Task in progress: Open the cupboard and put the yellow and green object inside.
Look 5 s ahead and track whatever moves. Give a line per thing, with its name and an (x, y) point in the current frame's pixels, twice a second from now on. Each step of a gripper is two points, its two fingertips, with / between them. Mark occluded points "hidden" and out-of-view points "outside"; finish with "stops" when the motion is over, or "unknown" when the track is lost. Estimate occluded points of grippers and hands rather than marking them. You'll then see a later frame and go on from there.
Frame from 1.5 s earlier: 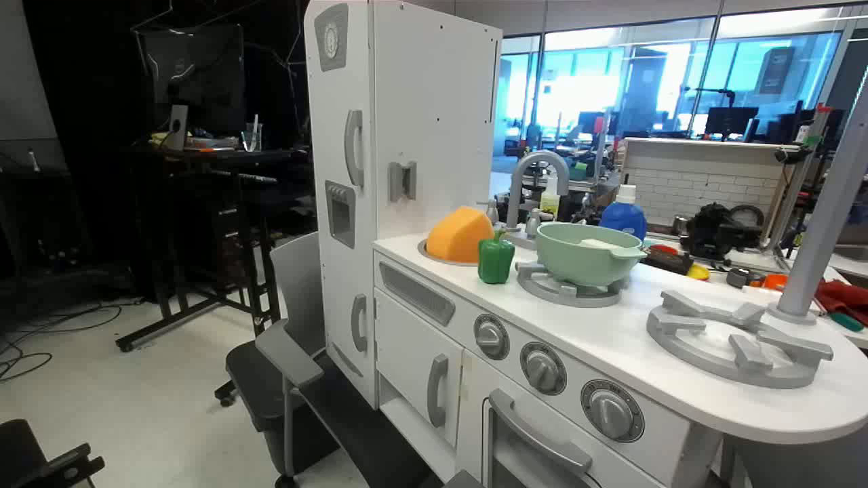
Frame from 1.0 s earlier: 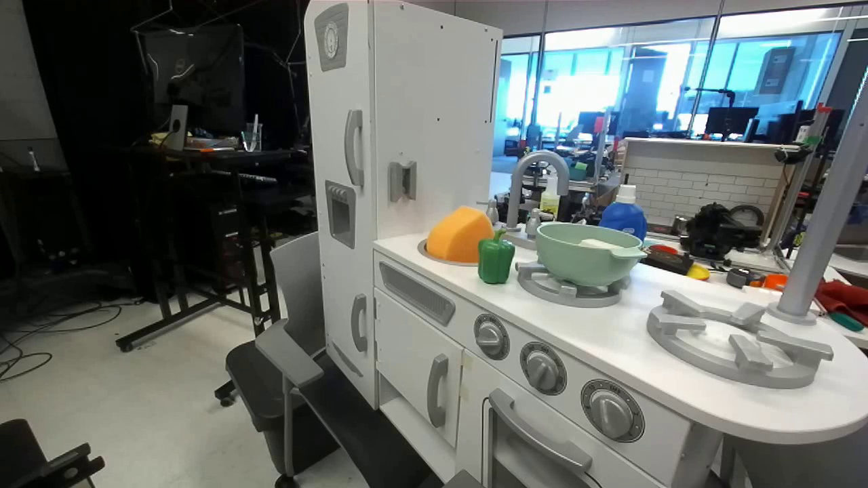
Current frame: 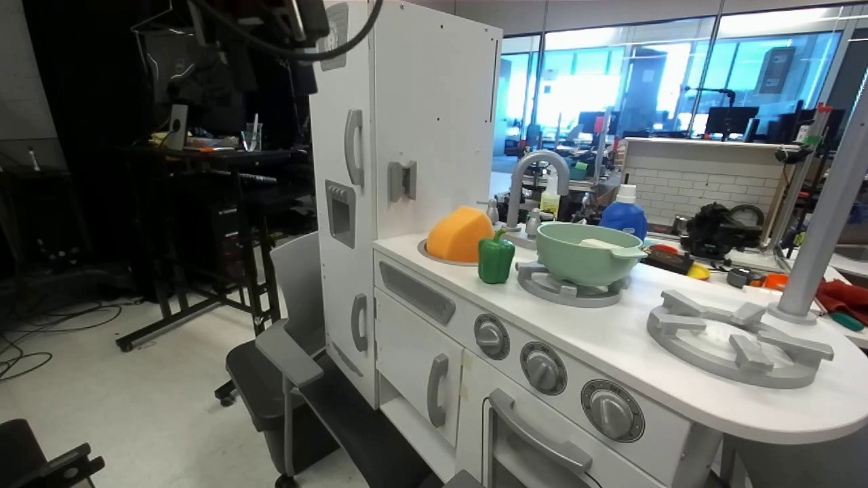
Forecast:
gripper: (306, 94)/(251, 93) (367, 128)/(324, 127) (364, 135)/(326, 132) (366, 138)/(329, 136) (330, 150)/(294, 146) (328, 138)/(293, 144) (338, 139)/(304, 152) (361, 144)/(329, 156) (358, 156)/(343, 161) (357, 158)/(350, 160) (341, 159)/(335, 162)

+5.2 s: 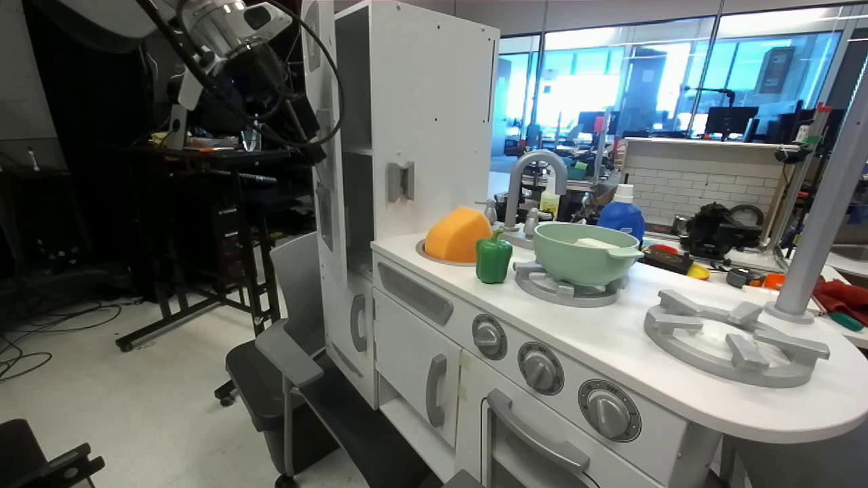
white cupboard door with arched top: (321, 136) (284, 135) (262, 133) (252, 132) (254, 130) (268, 128) (282, 125) stops
gripper: (324, 160)/(319, 162) (263, 161)/(261, 163) (222, 174)/(219, 176) (200, 174)/(190, 177) (133, 121)/(111, 127) (98, 7)/(70, 37) outside (424, 27)/(364, 64) (448, 173)/(395, 180) (466, 219)/(419, 216) (479, 230)/(439, 221)

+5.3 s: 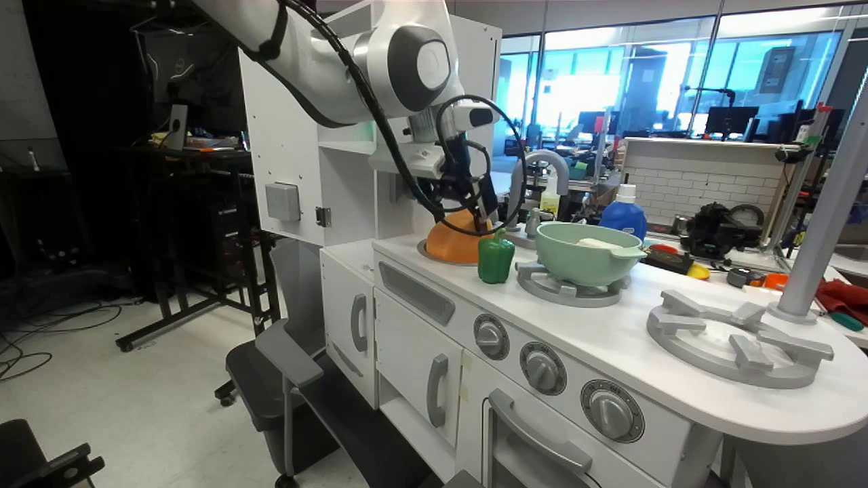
yellow-orange sponge: (460, 237) (455, 237) (443, 226) (406, 192) (320, 160) (286, 123) (309, 96) (333, 95) (341, 99) (348, 103) (364, 108)
gripper: (481, 234)/(443, 226) (477, 247)/(454, 242) (455, 232)/(449, 231) (424, 193)/(418, 193) (342, 166)/(335, 166) (306, 122)/(299, 124) (327, 89)/(322, 92) (351, 90)/(346, 93) (355, 89)/(350, 93) (353, 95)/(349, 99) (374, 102)/(370, 105)

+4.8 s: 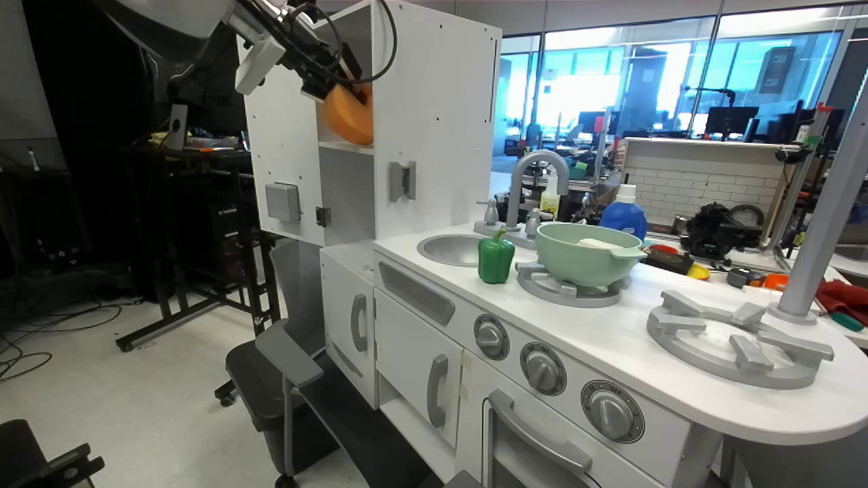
yellow-orange sponge: (359, 110) (370, 106) (370, 108) (369, 110) (360, 117) (350, 130) stops
gripper: (366, 102)/(362, 106) (377, 97)/(372, 102) (387, 88)/(367, 104) (391, 81)/(366, 103) (361, 88)/(336, 109) (330, 78)/(305, 99) (280, 79)/(249, 100) (213, 53)/(171, 86) (255, 50)/(208, 97) (444, 174)/(383, 186) (476, 242)/(430, 227)

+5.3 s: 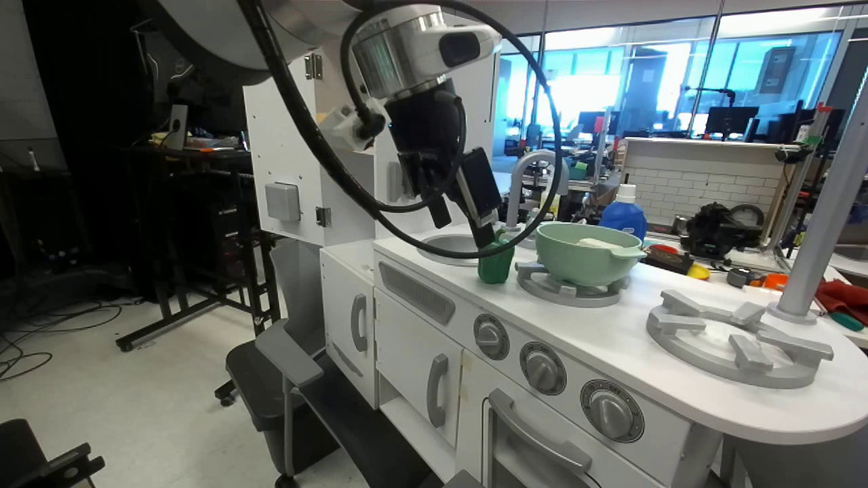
green bell pepper: (495, 259) (495, 259) (488, 256) (484, 253) (477, 244) (448, 222) (387, 218) (326, 213) (318, 216) (344, 223) (364, 233)
gripper: (484, 243)/(445, 227) (514, 247)/(474, 234) (504, 253)/(467, 243) (491, 262)/(459, 255) (489, 263)/(472, 259) (458, 238)/(439, 237) (320, 214)/(300, 216) (307, 214)/(288, 218) (327, 225)/(312, 232) (362, 230)/(349, 239) (385, 236)/(373, 246)

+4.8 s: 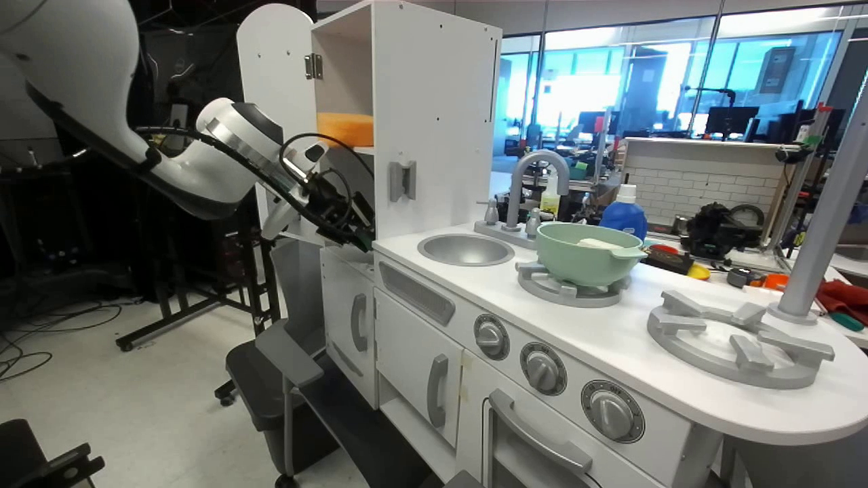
yellow-orange sponge: (350, 130) (350, 130) (355, 129) (350, 127) (350, 117) (366, 114) (383, 115) stops
gripper: (380, 238)/(368, 247) (390, 231)/(375, 244) (393, 219)/(372, 239) (360, 207)/(335, 227) (333, 181)/(305, 201) (362, 176)/(332, 195) (366, 177)/(328, 195) (325, 140)/(277, 161) (255, 19)/(191, 41) outside outside

